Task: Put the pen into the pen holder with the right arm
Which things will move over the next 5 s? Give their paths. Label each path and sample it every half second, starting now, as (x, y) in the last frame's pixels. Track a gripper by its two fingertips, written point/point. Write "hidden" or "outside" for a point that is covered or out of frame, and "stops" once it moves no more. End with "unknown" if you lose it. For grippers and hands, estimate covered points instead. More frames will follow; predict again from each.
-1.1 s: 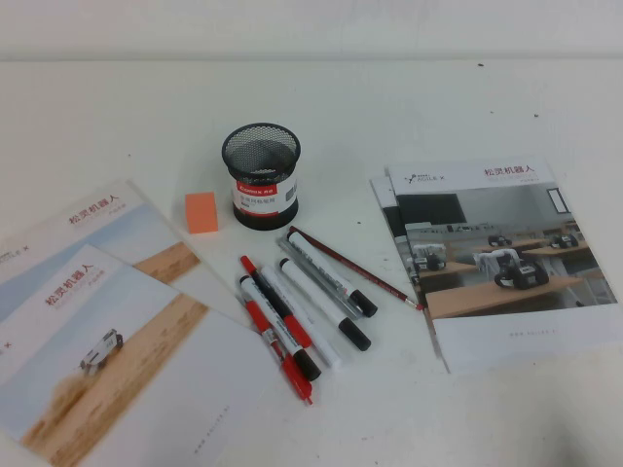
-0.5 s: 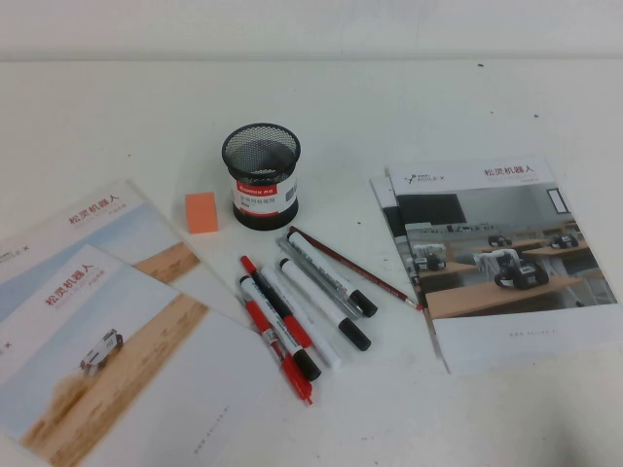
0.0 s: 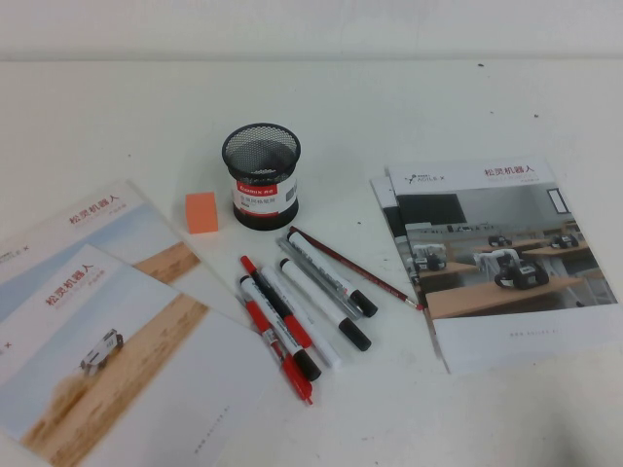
red gel pen: (277, 349) (277, 349) (277, 349) (277, 349) (277, 349) (277, 349) (277, 349) (276, 350) (273, 351) (266, 342) (232, 247)
robot's right gripper: outside outside outside outside outside (453, 302)/(453, 302) (322, 329)/(328, 325) (264, 350)/(286, 332) (258, 364)/(279, 344) (264, 347)/(271, 341) (208, 235)/(217, 230)

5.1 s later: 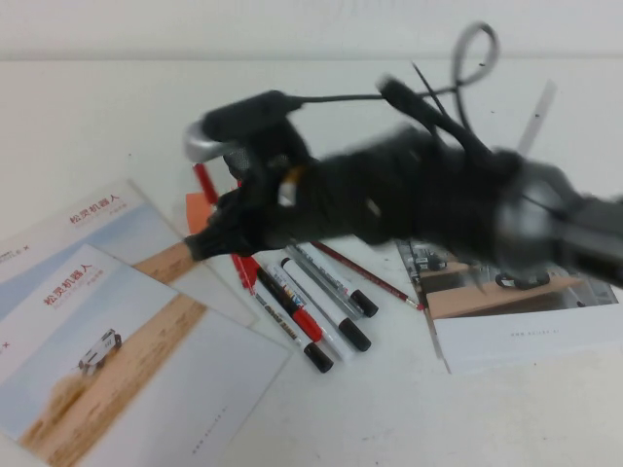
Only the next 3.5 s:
red gel pen: (225, 228) (248, 156) (258, 93) (255, 124) (253, 149) (251, 174) (260, 177) (258, 179)
robot's right gripper: (217, 233)/(226, 229) (247, 125)/(256, 121) (251, 89)/(259, 86) (248, 120)/(276, 110) (274, 68)/(280, 66) (408, 79)/(408, 79) (543, 213)/(543, 213) outside

